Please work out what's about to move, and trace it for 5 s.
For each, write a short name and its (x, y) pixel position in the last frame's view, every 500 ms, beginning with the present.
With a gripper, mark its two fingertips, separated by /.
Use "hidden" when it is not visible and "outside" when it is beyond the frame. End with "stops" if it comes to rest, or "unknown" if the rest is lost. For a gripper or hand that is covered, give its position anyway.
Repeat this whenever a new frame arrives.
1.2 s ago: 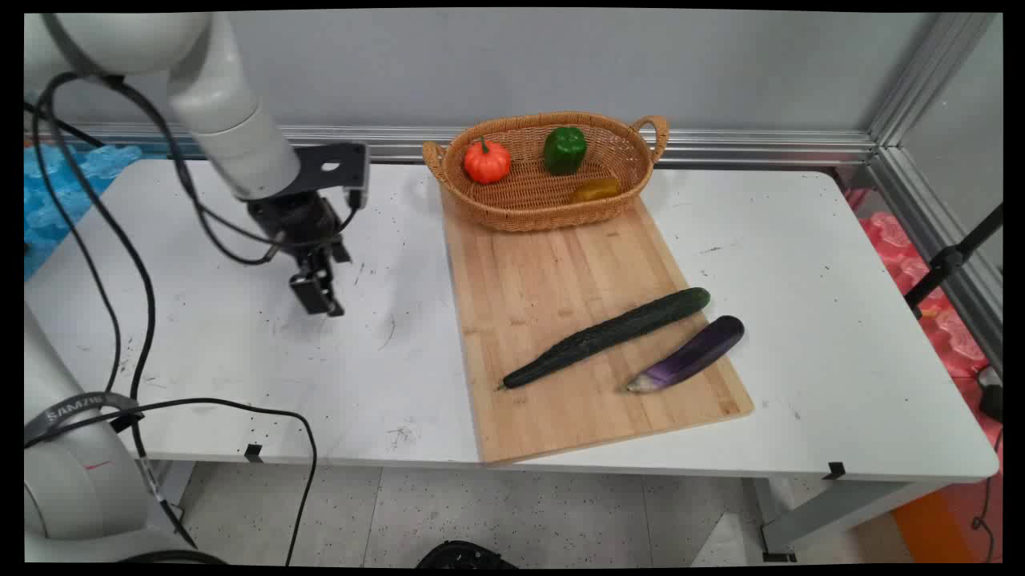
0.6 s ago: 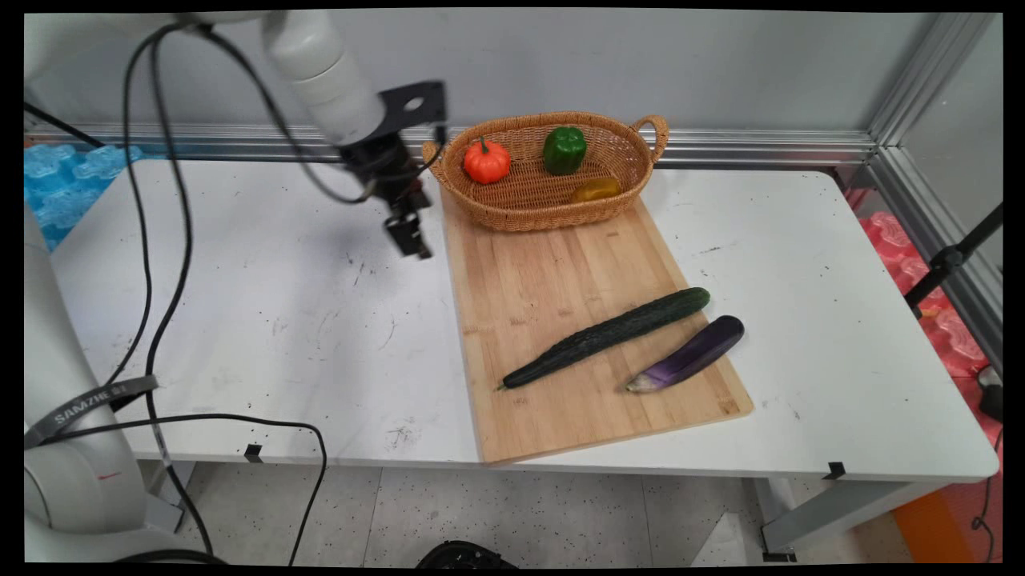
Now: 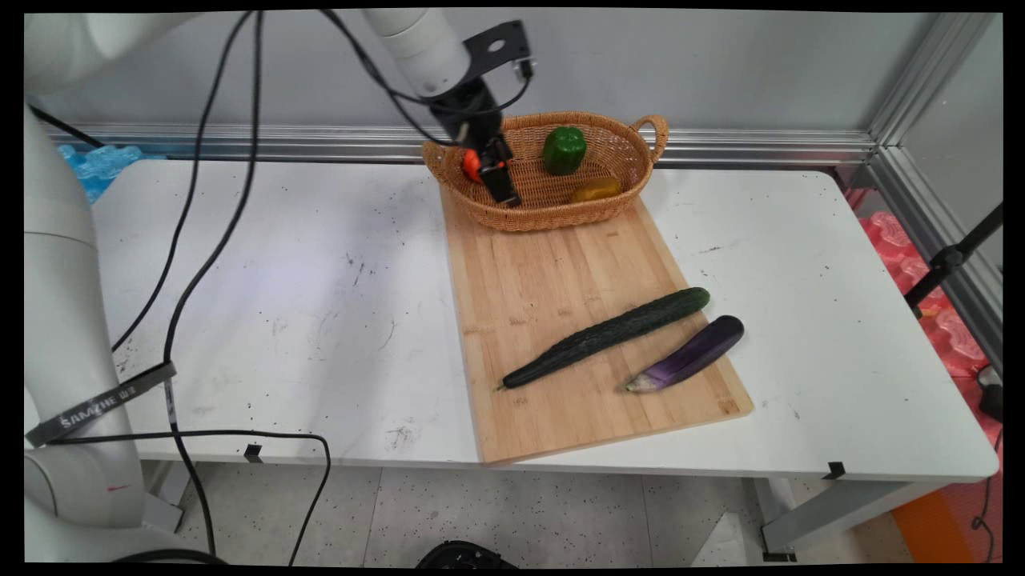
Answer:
yellow-brown potato: (596, 192) (596, 192) (596, 192) (596, 192) (596, 192) (593, 193) (590, 194) (591, 188) (600, 174) (613, 173) (614, 195)
black robot gripper: (514, 205)/(509, 163) (554, 192)/(546, 153) (584, 188)/(573, 152) (599, 193)/(586, 159) (606, 197)/(593, 165) (609, 195)/(597, 170) (612, 193)/(601, 174) (616, 185)/(607, 167) (628, 169)/(618, 152) (645, 169)/(635, 150) (646, 194)/(637, 174)

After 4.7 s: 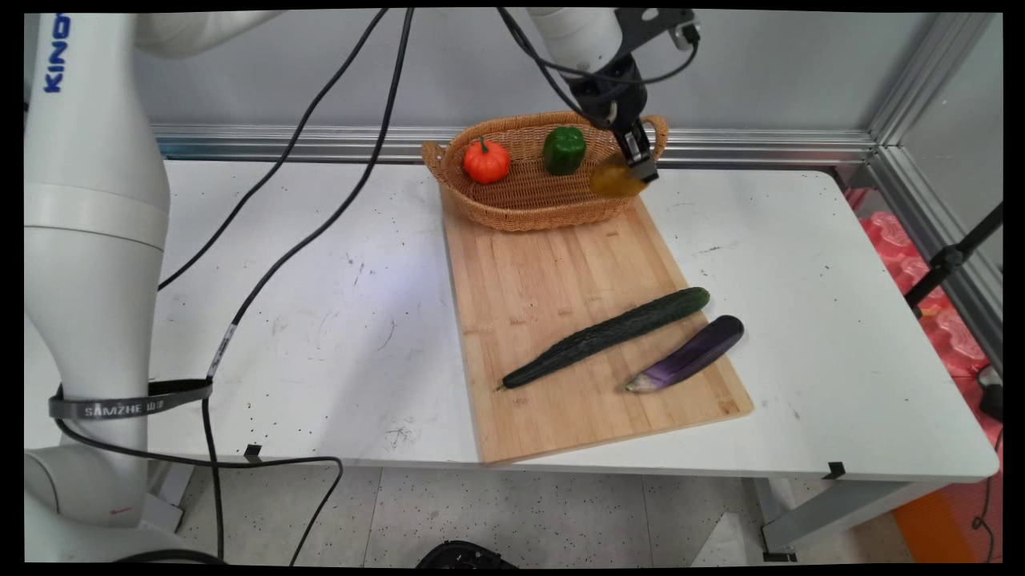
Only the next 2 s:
yellow-brown potato: (618, 181) (611, 208) (609, 232) (614, 254) (623, 269)
black robot gripper: (650, 178)/(641, 158) (643, 209)/(635, 188) (639, 234)/(631, 213) (643, 257)/(635, 236) (650, 270)/(641, 250)

